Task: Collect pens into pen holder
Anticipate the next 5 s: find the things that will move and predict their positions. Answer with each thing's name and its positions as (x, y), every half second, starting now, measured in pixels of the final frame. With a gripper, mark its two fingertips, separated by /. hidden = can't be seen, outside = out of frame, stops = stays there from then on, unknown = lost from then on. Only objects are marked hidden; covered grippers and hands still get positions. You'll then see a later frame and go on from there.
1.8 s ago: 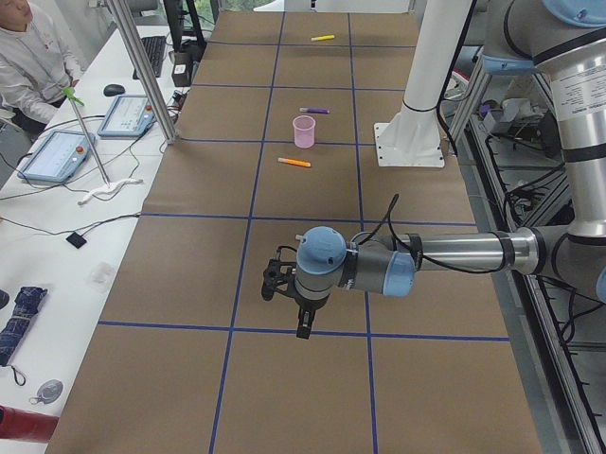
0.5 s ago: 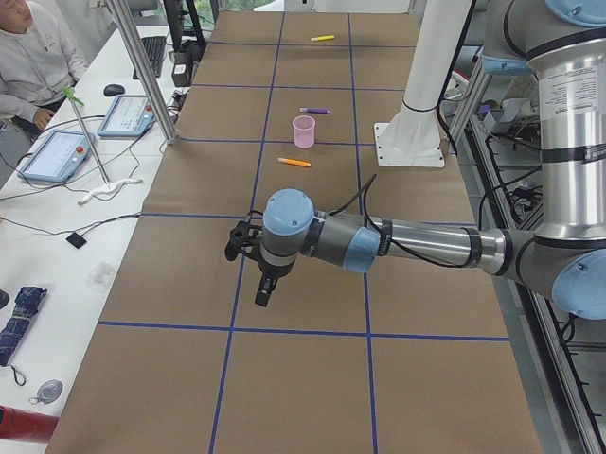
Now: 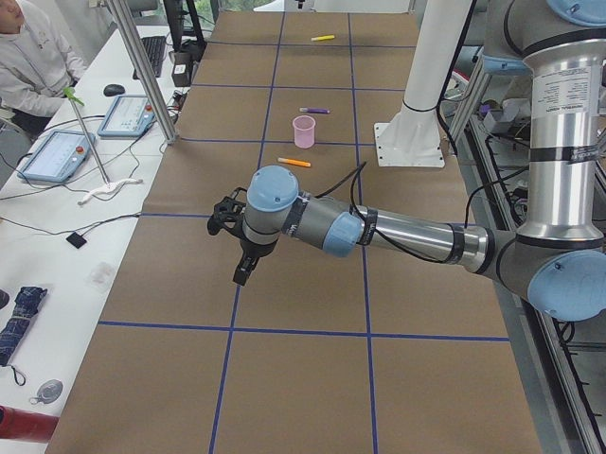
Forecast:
yellow pen: (323, 38) (323, 38) (323, 38) (323, 38) (323, 38) (321, 38) (310, 38) (298, 38) (288, 41) (285, 57) (286, 80)
robot's left gripper: (242, 280)/(259, 250) (241, 276)/(258, 247) (240, 274)/(258, 246) (240, 274)/(258, 245) (241, 275)/(259, 246) (241, 275)/(259, 247) (241, 275)/(259, 246) (240, 269)/(259, 241) (238, 259)/(259, 233) (244, 249)/(267, 226) (247, 246)/(270, 224)
robot's right gripper: (300, 11)/(296, 3) (304, 28)/(302, 21) (316, 37)/(314, 30) (320, 42)/(318, 36) (320, 43)/(318, 39) (320, 43)/(319, 40) (319, 43)/(319, 41) (304, 41)/(303, 40) (283, 43)/(282, 42) (280, 55)/(279, 55) (284, 82)/(283, 81)

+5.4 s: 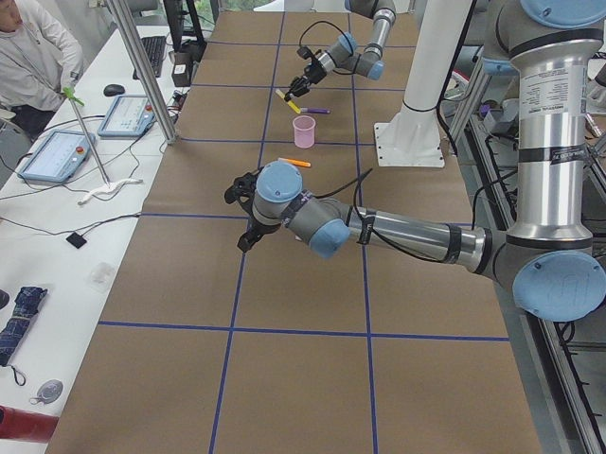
yellow pen: (288, 101) (293, 112) (299, 122) (303, 130) stops
robot's left gripper: (248, 246)/(271, 225) (249, 247)/(272, 226) (249, 247)/(272, 226) (250, 244)/(271, 221) (262, 237)/(275, 213) (287, 240)/(295, 219) (297, 244)/(304, 225) (301, 243)/(304, 233) (304, 243)/(307, 234) stops
robot's right gripper: (284, 102)/(283, 101) (293, 113)/(292, 111) (299, 118)/(296, 115) (294, 111)/(289, 103) (276, 95)/(274, 86) (268, 66)/(270, 58) (265, 46)/(265, 38) stops

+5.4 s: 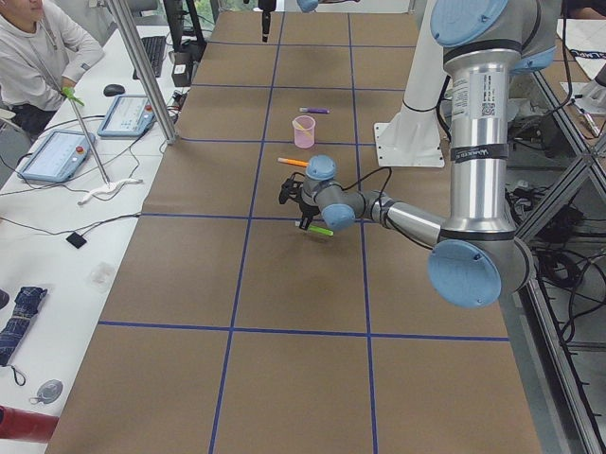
green pen: (314, 228) (308, 183) (301, 138) (298, 110) (302, 121) (304, 128) hidden hidden hidden hidden hidden
robot's left gripper: (304, 228)/(306, 225) (282, 166)/(284, 163) (285, 110)/(287, 107) (291, 99)/(294, 96) (297, 103)/(300, 100) (295, 104)/(299, 101) (291, 107)/(303, 97) (289, 109)/(306, 95) (284, 121)/(300, 107) (276, 135)/(289, 118) (276, 133)/(288, 116)
robot's right gripper: (265, 44)/(265, 36) (266, 45)/(266, 36) (267, 45)/(266, 36) (266, 44)/(266, 36) (266, 45)/(266, 36) (266, 45)/(266, 36) (266, 45)/(266, 36) (268, 47)/(268, 38) (274, 58)/(276, 49) (289, 80)/(293, 70) (307, 101)/(310, 89)

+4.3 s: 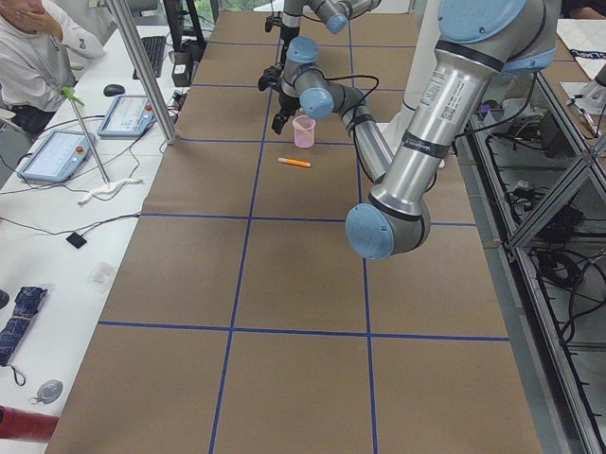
robot's right gripper: (283, 72)/(286, 62) (302, 95)/(305, 83) (313, 108)/(315, 97) (315, 113)/(316, 104) (315, 114)/(316, 108) (315, 115)/(315, 109) (315, 114)/(315, 111) (308, 110)/(308, 108) (290, 96)/(290, 94) (292, 103)/(291, 101) (295, 109)/(295, 106)

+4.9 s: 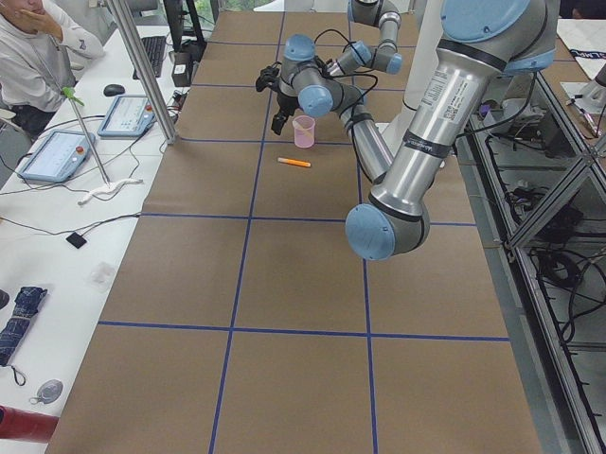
robot's left gripper: (277, 134)/(290, 117) (277, 136)/(289, 118) (277, 136)/(289, 118) (277, 136)/(289, 119) (284, 142)/(296, 125) (292, 147)/(302, 130) (288, 153)/(296, 139) (282, 164)/(289, 151) (280, 168)/(286, 158) (282, 162)/(285, 156) (282, 164)/(285, 159)
robot's right gripper: (294, 108)/(294, 105) (295, 113)/(295, 110) (295, 115)/(294, 112) (298, 117)/(296, 108) (287, 107)/(284, 96) (270, 84)/(270, 74) (265, 58)/(266, 49) (266, 53)/(266, 44) stops

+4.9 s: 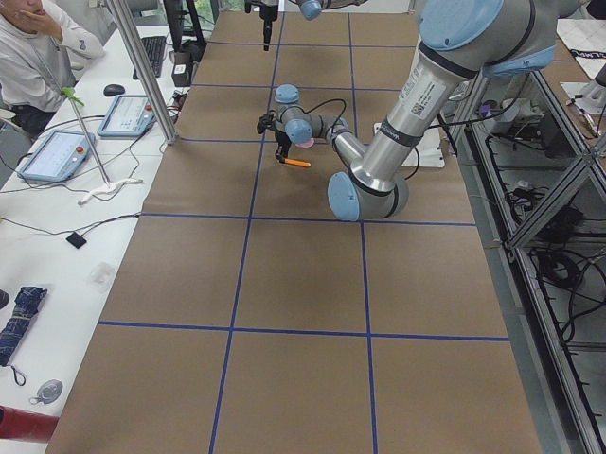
orange pen: (294, 163) (294, 163) (294, 163) (294, 162) (294, 161) (294, 160) hidden hidden hidden hidden (300, 116)
robot's left gripper: (282, 163)/(285, 158) (283, 164)/(286, 159) (284, 164)/(286, 159) (284, 165)/(287, 160) (285, 164)/(288, 160) (286, 164)/(287, 161) (276, 140)/(278, 137) (275, 100)/(278, 97) (283, 100)/(286, 97) (296, 102)/(299, 100) (299, 99)/(302, 97)

